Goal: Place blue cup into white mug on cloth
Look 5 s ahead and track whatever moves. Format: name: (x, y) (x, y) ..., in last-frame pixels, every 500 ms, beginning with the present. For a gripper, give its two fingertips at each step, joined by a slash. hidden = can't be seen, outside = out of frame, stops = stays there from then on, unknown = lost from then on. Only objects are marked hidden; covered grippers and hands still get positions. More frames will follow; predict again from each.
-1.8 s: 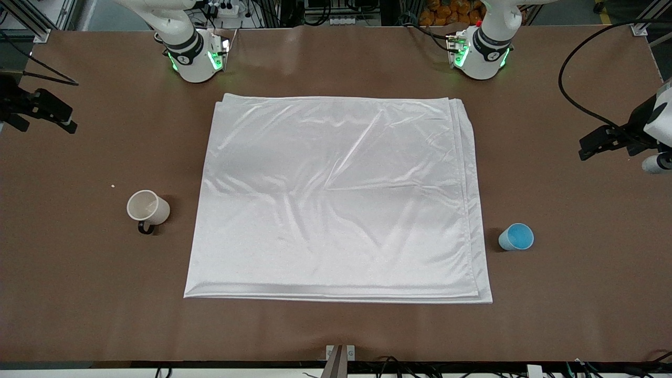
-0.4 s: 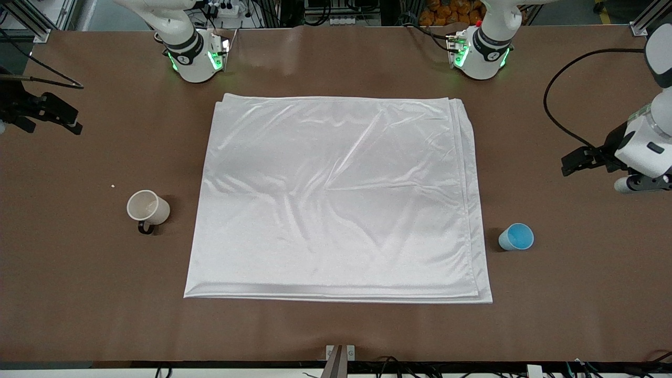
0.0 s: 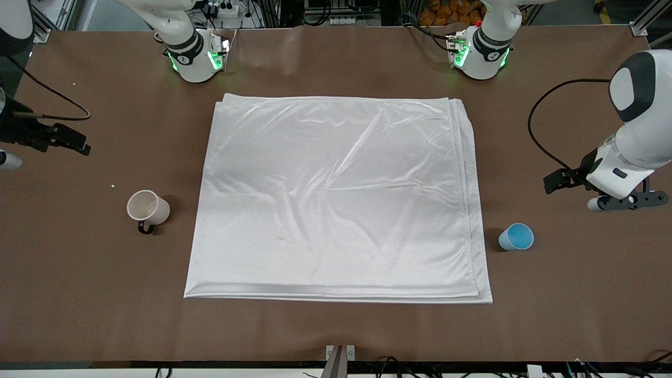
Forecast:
white mug with black handle: (148, 209) (148, 209) (148, 209) (148, 209) (150, 209) (153, 210) (187, 206) (242, 199) (282, 200) (310, 203) (321, 203)
blue cup: (516, 237) (516, 237) (516, 237) (516, 237) (516, 238) (516, 240) (516, 242) (515, 244) (507, 242) (489, 234) (457, 224)
robot's left gripper: (548, 191)/(584, 187) (534, 216)/(567, 212) (528, 229)/(558, 225) (519, 235)/(548, 231) (518, 239)/(543, 235) (525, 240)/(528, 240) (527, 243)/(528, 243) (523, 245)/(524, 244) (519, 246)/(520, 245) (499, 237)/(501, 237) (470, 228)/(471, 228)
robot's right gripper: (49, 148)/(87, 151) (79, 189)/(112, 193) (113, 212)/(141, 216) (127, 223)/(154, 226) (140, 223)/(155, 224) (145, 225)/(150, 226) (174, 224)/(179, 225) (233, 213)/(238, 216) (272, 212)/(276, 216) (294, 214)/(297, 218) (316, 210)/(320, 215)

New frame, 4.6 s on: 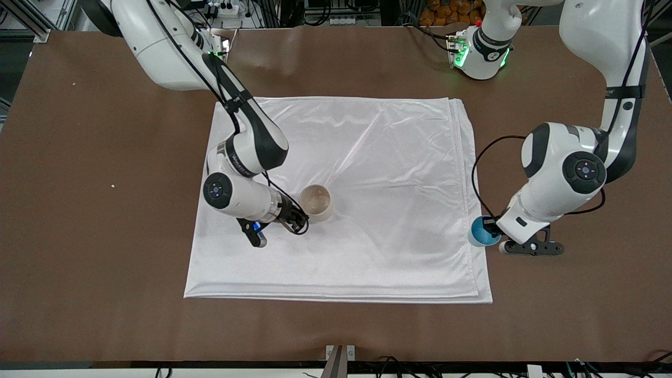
white mug with black handle: (315, 204) (323, 203) (331, 203) (338, 203) stops
blue cup: (484, 232) (449, 222) (414, 212) (381, 203) (354, 197) (337, 196) stops
robot's left gripper: (494, 235)/(495, 235) (465, 226)/(466, 226) (429, 214)/(430, 214) (389, 198)/(390, 198) (360, 186)/(361, 186) (348, 192)/(349, 191) (339, 196)/(351, 192) (348, 190)/(380, 180) (419, 175)/(459, 166) (493, 166)/(538, 159) (537, 167)/(580, 160)
robot's right gripper: (301, 213)/(305, 218) (320, 210)/(323, 214) (320, 207)/(328, 218) (289, 205)/(309, 222) (249, 206)/(273, 216) (214, 201)/(241, 208) (184, 182)/(211, 187) (161, 164)/(189, 168) (124, 147)/(156, 150) (84, 138)/(121, 142) (65, 136)/(104, 138)

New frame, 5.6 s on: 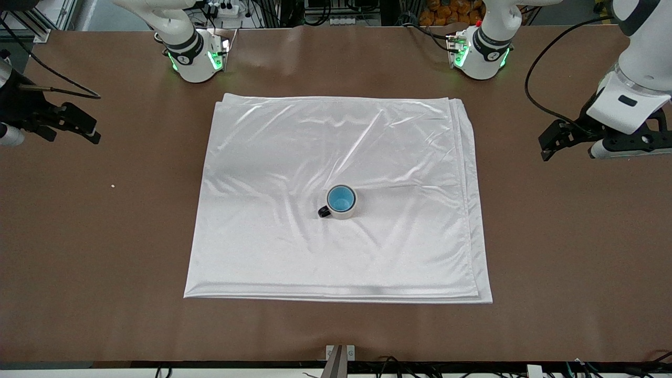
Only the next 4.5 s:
robot's left gripper: (545, 158)/(588, 156) (554, 145)/(598, 145) (559, 144)/(604, 143) (561, 140)/(607, 140) (560, 139)/(606, 140) (563, 140)/(607, 140) (563, 140)/(608, 140) (568, 144)/(611, 143) stops

